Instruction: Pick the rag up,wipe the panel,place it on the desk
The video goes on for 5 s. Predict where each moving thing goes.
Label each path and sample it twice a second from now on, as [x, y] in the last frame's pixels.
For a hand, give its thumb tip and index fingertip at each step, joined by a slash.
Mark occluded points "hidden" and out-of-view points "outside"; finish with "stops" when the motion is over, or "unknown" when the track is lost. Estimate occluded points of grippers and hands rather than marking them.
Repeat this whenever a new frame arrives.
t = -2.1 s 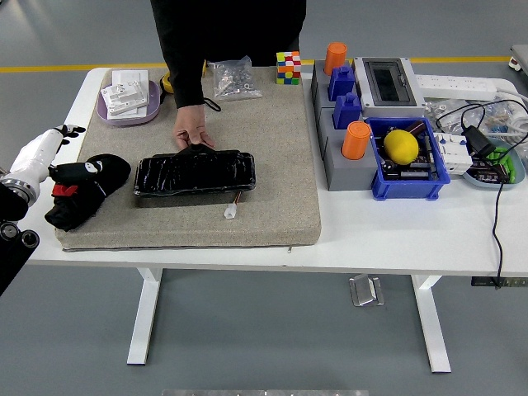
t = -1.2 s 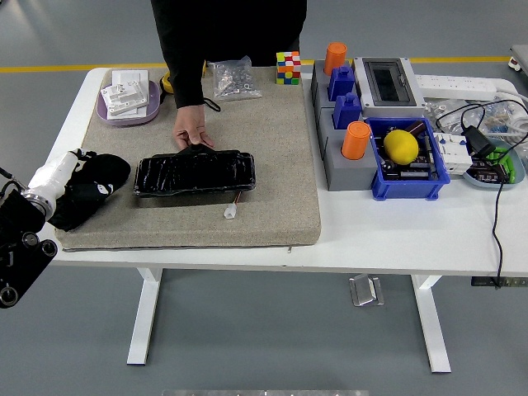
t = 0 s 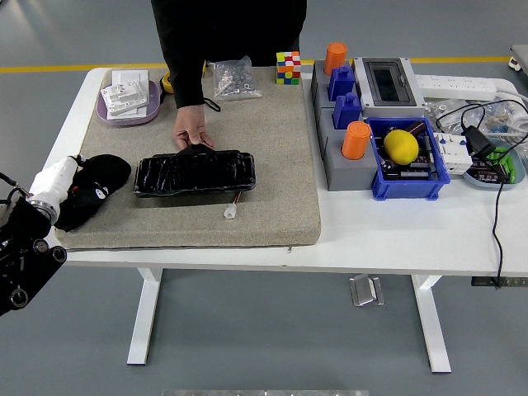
black rag with red patch: [88, 191] [88, 191] [88, 187] [96, 178] [116, 175] [142, 174] [165, 173] [192, 174] [218, 176] [224, 178] [213, 179]
white and black robot hand: [107, 192]/[89, 166] [106, 191]/[86, 167] [106, 185]/[84, 161] [113, 176]/[93, 150] [131, 174]/[112, 147] [155, 175]/[138, 146] [180, 175]/[167, 145] [206, 178]/[198, 144] [231, 182]/[227, 148] [237, 186]/[234, 151] [225, 186]/[222, 152]

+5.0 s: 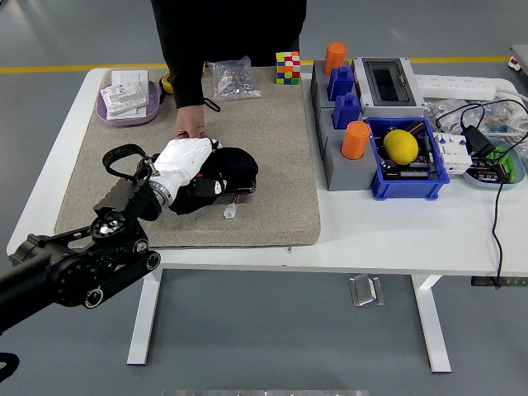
black rag with red patch: [213, 179] [188, 172] [169, 172] [146, 170] [133, 170] [142, 169] [165, 169] [194, 170] [214, 173] [219, 176] [208, 174]
white and black robot hand: [225, 186]/[222, 152] [202, 177]/[197, 143] [183, 176]/[177, 142] [160, 173]/[151, 140] [145, 174]/[135, 140] [155, 173]/[145, 139] [178, 173]/[170, 139] [206, 176]/[202, 140] [226, 180]/[224, 144] [231, 183]/[229, 147] [221, 181]/[218, 145]

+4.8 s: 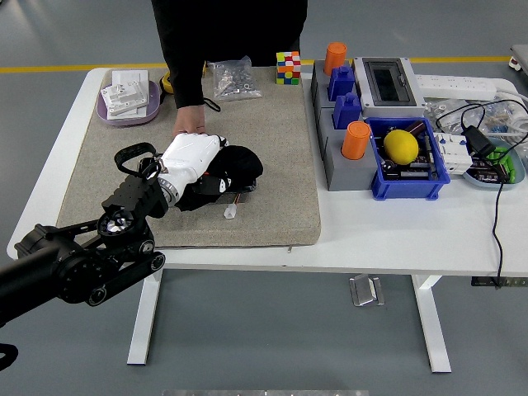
black rag with red patch: [218, 177] [194, 171] [161, 167] [140, 168] [130, 168] [150, 168] [188, 169] [214, 172] [226, 174] [213, 173] [182, 165]
white and black robot hand: [230, 184]/[228, 148] [207, 177]/[204, 140] [173, 171]/[168, 136] [152, 172]/[145, 138] [141, 172]/[133, 139] [161, 172]/[155, 138] [200, 173]/[197, 138] [226, 179]/[225, 143] [238, 182]/[237, 146] [225, 179]/[222, 143] [193, 169]/[188, 134]

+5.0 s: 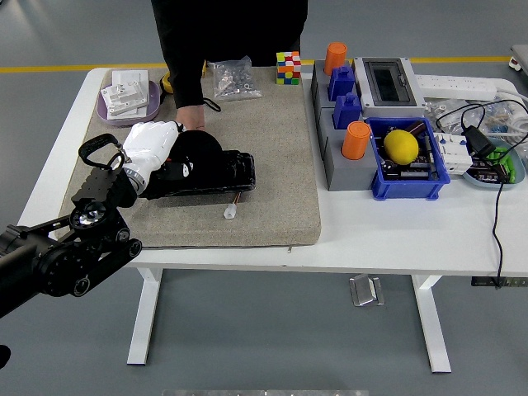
black rag with red patch: [180, 165] [165, 165] [145, 167] [122, 170] [98, 170] [88, 178] [92, 191] stops
white and black robot hand: [191, 168]/[186, 134] [175, 168]/[168, 134] [156, 170]/[147, 137] [134, 172]/[123, 140] [112, 171]/[95, 140] [104, 176]/[83, 149] [109, 190]/[88, 164] [112, 193]/[93, 162] [112, 187]/[92, 154] [105, 166]/[78, 135] [94, 131]/[64, 105]

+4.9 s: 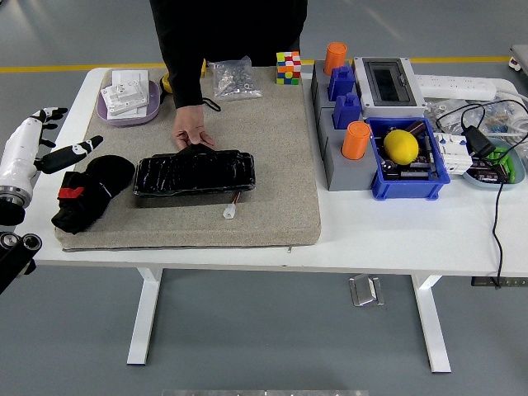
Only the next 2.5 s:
white and black robot hand: [101, 139]/[67, 110] [73, 108]/[55, 92] [56, 87]/[48, 79] [56, 85]/[50, 78] [59, 93]/[54, 87] [58, 96]/[53, 90]

